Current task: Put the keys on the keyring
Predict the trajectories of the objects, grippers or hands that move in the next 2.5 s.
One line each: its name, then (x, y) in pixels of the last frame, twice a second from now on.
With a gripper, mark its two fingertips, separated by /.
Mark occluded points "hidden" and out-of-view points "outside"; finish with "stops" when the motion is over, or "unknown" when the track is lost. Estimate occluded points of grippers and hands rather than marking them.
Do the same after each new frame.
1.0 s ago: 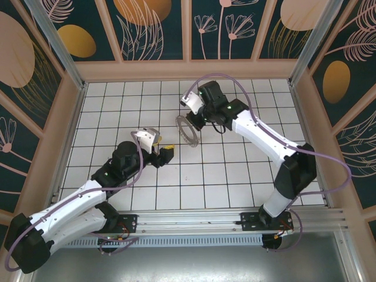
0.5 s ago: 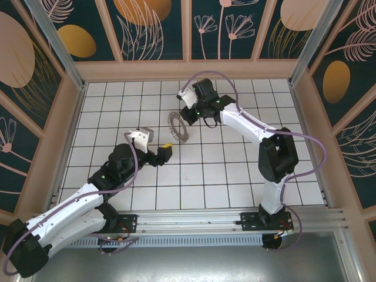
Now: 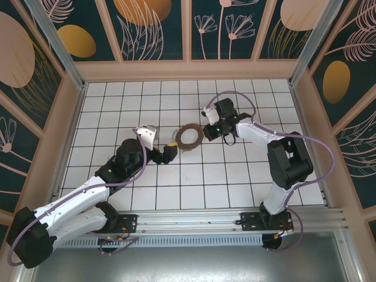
metal ring plate with keyrings: (189, 137) (195, 141) stops
robot's left gripper: (158, 135)/(176, 143) (161, 131)/(179, 140) (154, 120)/(175, 128) (119, 120)/(141, 119) (101, 129)/(122, 124) (98, 131)/(118, 127)
robot's right gripper: (205, 132)/(206, 132) (215, 144)/(217, 144) (221, 128)/(236, 123) (255, 119)/(275, 122) (254, 128)/(274, 130) (256, 127)/(276, 131)

